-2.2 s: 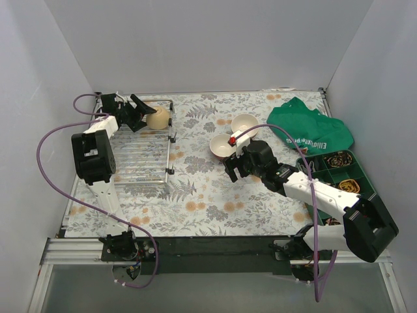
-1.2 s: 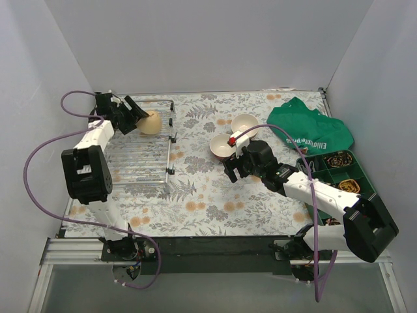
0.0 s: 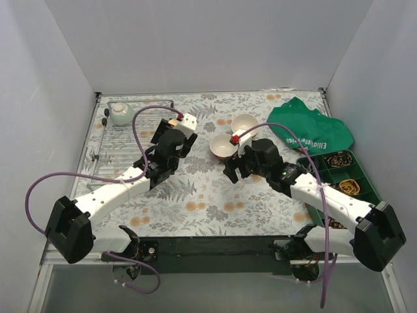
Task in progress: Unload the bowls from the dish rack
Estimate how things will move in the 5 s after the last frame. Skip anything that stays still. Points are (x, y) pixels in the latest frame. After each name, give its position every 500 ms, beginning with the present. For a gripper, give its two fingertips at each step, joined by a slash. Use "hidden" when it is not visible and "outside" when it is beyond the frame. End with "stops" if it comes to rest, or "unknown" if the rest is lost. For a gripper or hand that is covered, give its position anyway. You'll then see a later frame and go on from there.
tan bowl: (174, 129) (191, 148) (204, 170) (210, 178) (214, 177) (220, 173) (226, 167) (237, 148) hidden hidden hidden
robot's left gripper: (163, 130)/(180, 138) (182, 146)/(195, 159) (200, 167)/(207, 181) (206, 174)/(213, 188) (207, 176)/(215, 190) (208, 178)/(215, 192) (207, 171)/(220, 190) (177, 133)/(202, 144) (136, 123)/(158, 118) stops
robot's right gripper: (224, 171)/(238, 158) (237, 158)/(256, 149) (230, 152)/(247, 142) (218, 173)/(223, 155) (218, 183)/(216, 168) (217, 185)/(217, 185) (224, 171)/(224, 171) (231, 154)/(231, 153) (223, 155)/(223, 155) (215, 145)/(215, 144) (214, 147)/(215, 147)

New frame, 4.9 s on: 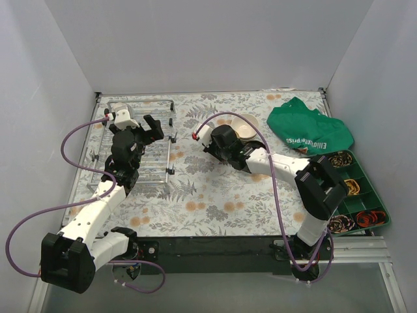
robot's left gripper: (136, 125)/(158, 120) (136, 125)/(158, 120) (136, 125)/(158, 120) (136, 125)/(158, 120) (136, 125)/(158, 120) (134, 124)/(156, 121) (126, 103)/(147, 105) (118, 103)/(137, 107) (118, 106)/(135, 111) (118, 107)/(132, 112) (120, 110)/(130, 113)
robot's right gripper: (215, 147)/(215, 147) (213, 149)/(213, 148) (212, 145)/(212, 145) (214, 149)/(215, 148) (209, 150)/(220, 138) (221, 156)/(238, 142) (225, 160)/(243, 146) (224, 160)/(243, 147) stops

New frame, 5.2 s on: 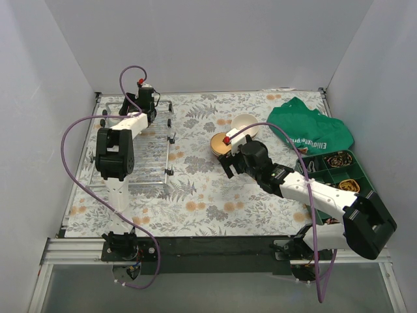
pale green bowl: (127, 118) (127, 121) (125, 122) (123, 123) (122, 122) (127, 121) (135, 123) (150, 132) (171, 137) (183, 141) (193, 147)
robot's left gripper: (121, 112)/(130, 115) (118, 118)/(135, 123) (115, 119)/(132, 126) (119, 121)/(130, 126) (120, 120)/(132, 125) (118, 111)/(132, 115) (124, 115)/(140, 115) (145, 126)/(160, 122) (162, 133)/(173, 127) (173, 141)/(180, 133) (180, 147)/(185, 140)
robot's right gripper: (223, 163)/(241, 150) (223, 163)/(241, 150) (223, 163)/(240, 150) (222, 163)/(240, 150) (222, 164)/(239, 151) (221, 165)/(238, 151) (219, 166)/(235, 152) (210, 174)/(221, 157) (198, 166)/(208, 148) (182, 159)/(190, 141) (183, 155)/(184, 155)

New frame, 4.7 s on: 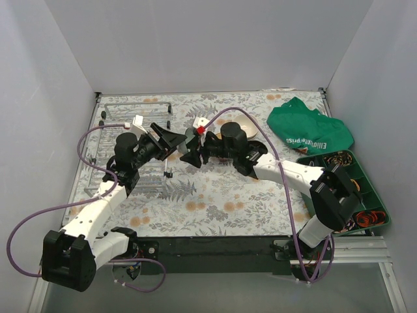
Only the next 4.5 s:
pale green bowl: (186, 142) (198, 153) hidden (228, 171) stops
robot's left gripper: (179, 144)/(185, 137) (179, 150)/(185, 143) (138, 150)/(158, 148) (123, 160)/(144, 157) (119, 161)/(141, 157) (107, 164)/(130, 160) (96, 172)/(118, 167) (89, 174)/(112, 169) (90, 173)/(115, 168) (98, 170)/(122, 166)
robot's right gripper: (180, 158)/(184, 147) (186, 159)/(186, 158) (222, 181)/(223, 180) (228, 186)/(228, 185) (215, 181)/(222, 172) (214, 154)/(233, 142) (281, 143)/(308, 146) (298, 160)/(324, 163) (298, 167)/(323, 169) (299, 167)/(324, 169)

